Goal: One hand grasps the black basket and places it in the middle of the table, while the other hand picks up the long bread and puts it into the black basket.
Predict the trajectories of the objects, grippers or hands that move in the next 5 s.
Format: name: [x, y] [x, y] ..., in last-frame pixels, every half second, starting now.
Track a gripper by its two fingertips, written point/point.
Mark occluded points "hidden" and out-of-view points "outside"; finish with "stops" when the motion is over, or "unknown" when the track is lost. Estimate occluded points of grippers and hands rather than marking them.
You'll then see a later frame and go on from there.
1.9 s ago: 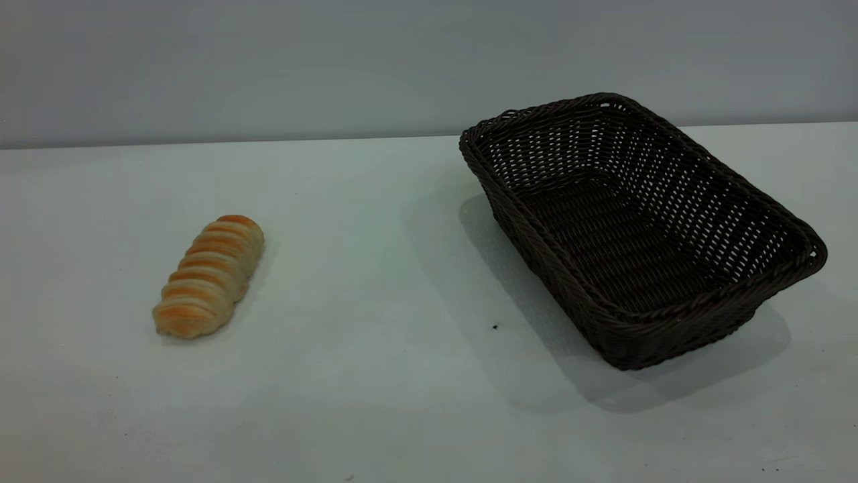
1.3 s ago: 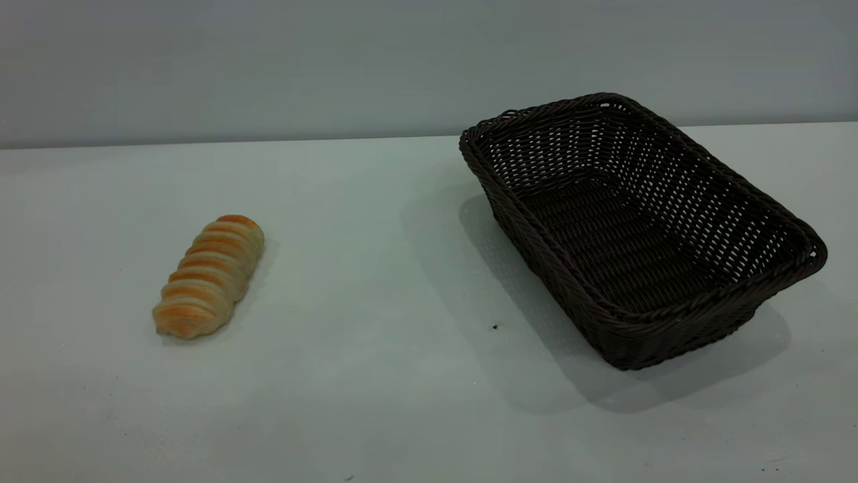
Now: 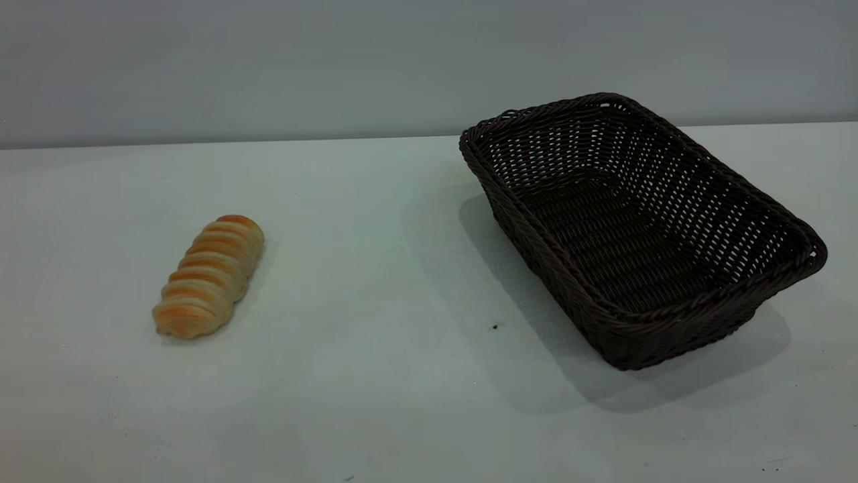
black wicker basket: [635, 232] [635, 232] [635, 232] [635, 232] [635, 232] [635, 232] [607, 231] [560, 223] [462, 250] [410, 287] [409, 303]
robot's right gripper: outside outside outside [821, 230]/outside [768, 266]/[816, 305] [720, 285]/[763, 321] [705, 312]/[725, 333] [715, 288]/[724, 295] [637, 258]/[647, 263] [564, 284]/[573, 287] [560, 298]/[576, 304]

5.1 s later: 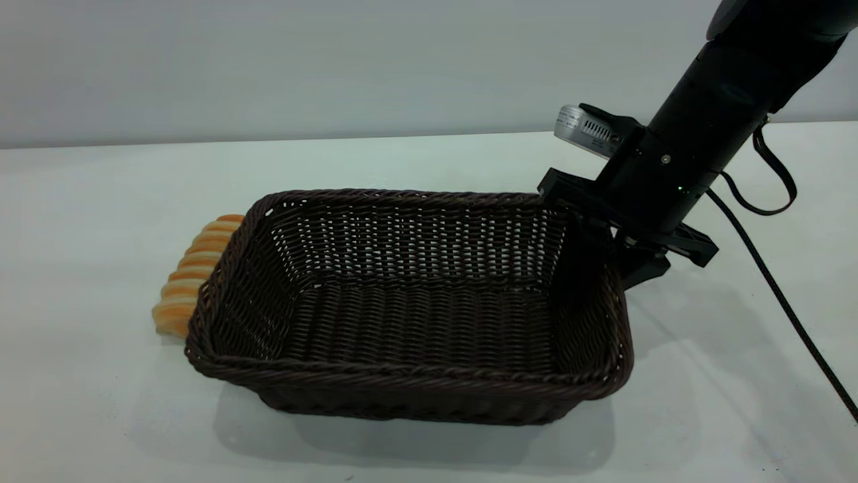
long ridged bread: [209, 276] [209, 276] [209, 276] [209, 276] [209, 276] [209, 277] [210, 268] [209, 128] [317, 202] [319, 333] [320, 335]
robot's left gripper: outside outside outside outside [58, 194]/[110, 198] [146, 255]/[190, 257] [178, 306]/[196, 306] [154, 132]/[161, 132] [298, 218]/[302, 222] [300, 252]/[317, 268] [262, 220]/[283, 233]
robot's right gripper: [555, 296]/[579, 305] [597, 242]/[636, 262] [779, 154]/[823, 165] outside outside outside outside outside outside outside outside

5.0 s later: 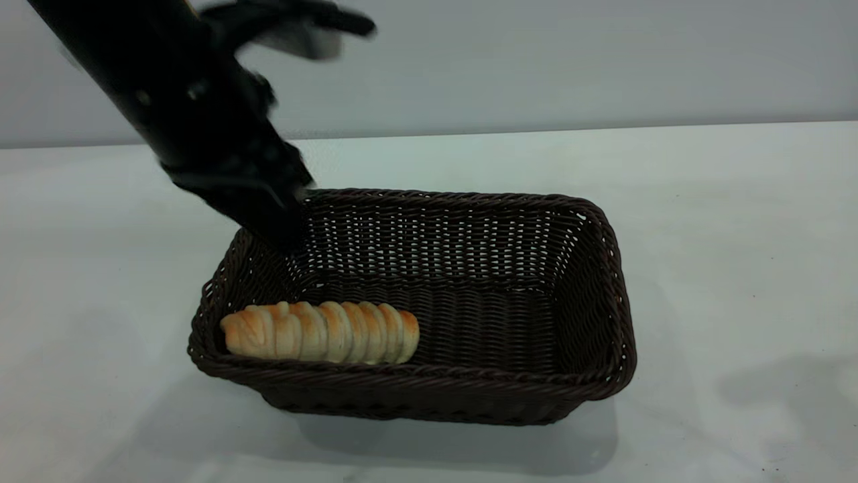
robot's left gripper: [277, 232]/[298, 246] outside outside outside outside outside outside outside outside outside outside

